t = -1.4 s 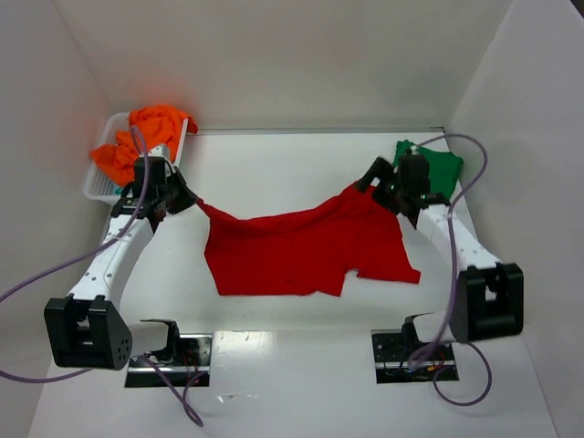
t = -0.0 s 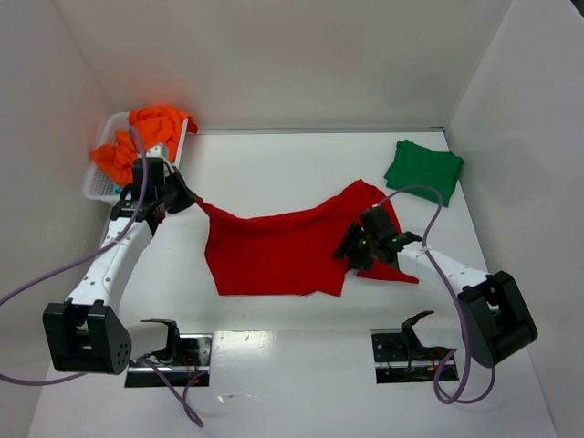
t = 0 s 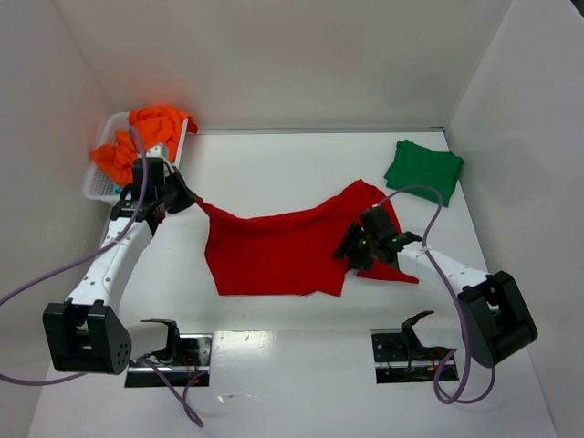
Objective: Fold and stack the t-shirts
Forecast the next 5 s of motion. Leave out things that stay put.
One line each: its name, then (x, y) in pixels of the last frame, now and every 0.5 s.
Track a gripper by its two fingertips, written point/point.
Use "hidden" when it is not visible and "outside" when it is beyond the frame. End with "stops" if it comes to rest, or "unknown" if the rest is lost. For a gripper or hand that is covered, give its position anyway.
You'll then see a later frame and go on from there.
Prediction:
red t-shirt: (307, 247) (302, 229) (298, 211) (299, 198) (335, 211) (320, 239) (296, 222) (304, 153) (343, 200) (333, 292) (291, 278)
left gripper: (198, 197)/(195, 202) (191, 177)/(188, 182) (183, 156)/(181, 161) (174, 142)/(171, 148) (152, 167)/(149, 172) (170, 183)/(168, 188) (190, 155)/(187, 159) (172, 115)/(169, 121) (120, 164)/(114, 168) (111, 201)/(105, 203) (184, 189)/(182, 195)
right gripper: (334, 256)/(354, 267) (354, 203)/(367, 213) (373, 150)/(380, 158) (400, 108)/(401, 116) (467, 138)/(468, 146) (439, 158)/(440, 165) (395, 131)/(396, 138) (415, 87)/(415, 94) (504, 147)/(509, 151) (535, 179)/(543, 179) (393, 170)/(394, 176)

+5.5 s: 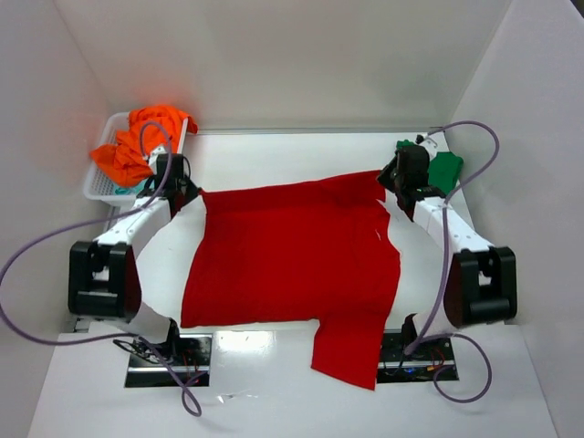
red t-shirt: (297, 264) (291, 245) (288, 242) (287, 244) (287, 246) (287, 246) (287, 246) (287, 246) (288, 245) (288, 245) (289, 252)
left gripper: (202, 189)/(199, 193) (203, 160)/(200, 165) (202, 159)/(199, 163) (202, 159)/(199, 163) (202, 160)/(199, 164) (203, 162)/(200, 166) (203, 164)/(200, 168) (203, 164)/(200, 169) (200, 163)/(198, 168) (198, 164)/(195, 168) (198, 175)/(194, 180)
right gripper: (379, 174)/(378, 180) (375, 151)/(375, 155) (370, 154)/(371, 159) (365, 167)/(367, 172) (360, 179)/(367, 186) (354, 181)/(369, 191) (350, 183)/(362, 191) (352, 183)/(356, 186) (357, 169)/(360, 173) (362, 160)/(365, 165) (363, 191)/(365, 195)

